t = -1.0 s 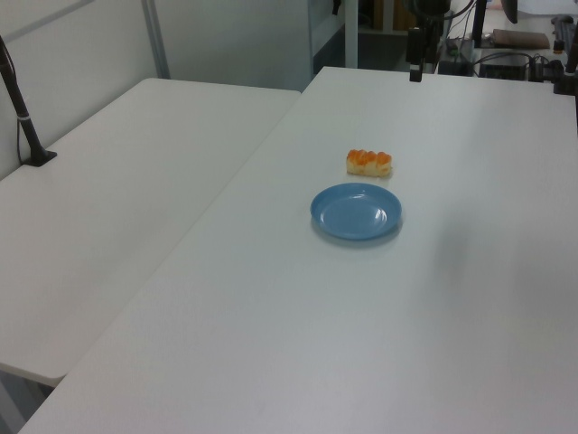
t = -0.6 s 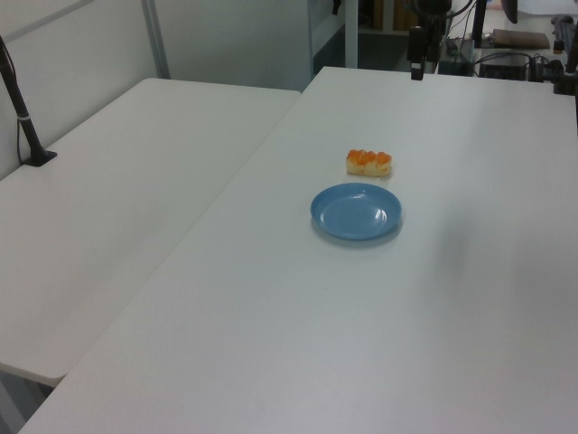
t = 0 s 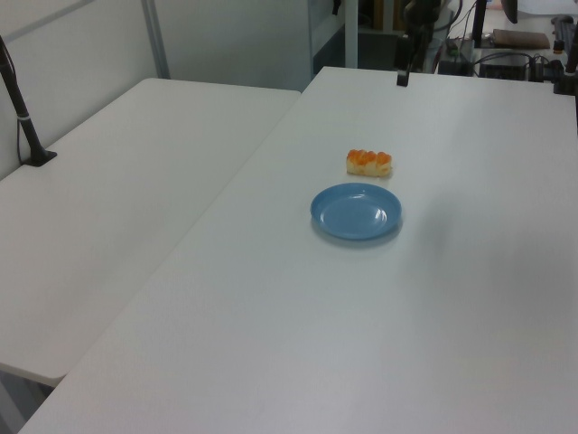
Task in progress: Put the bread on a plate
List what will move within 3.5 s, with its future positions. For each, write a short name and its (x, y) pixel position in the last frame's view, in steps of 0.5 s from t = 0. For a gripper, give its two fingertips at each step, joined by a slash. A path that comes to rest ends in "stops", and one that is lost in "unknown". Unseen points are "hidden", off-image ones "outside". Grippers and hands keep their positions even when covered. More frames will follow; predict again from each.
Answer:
orange-topped bread roll: (368, 163) (368, 163) (368, 163) (368, 163) (362, 153) (353, 187) (356, 207) (357, 209)
gripper: (418, 67)/(403, 84) (399, 107)/(383, 125) (384, 145)/(371, 164) (373, 158)/(362, 174) (363, 151)/(356, 163) (355, 183)/(348, 196) (358, 197)/(349, 212) (364, 172)/(351, 194)

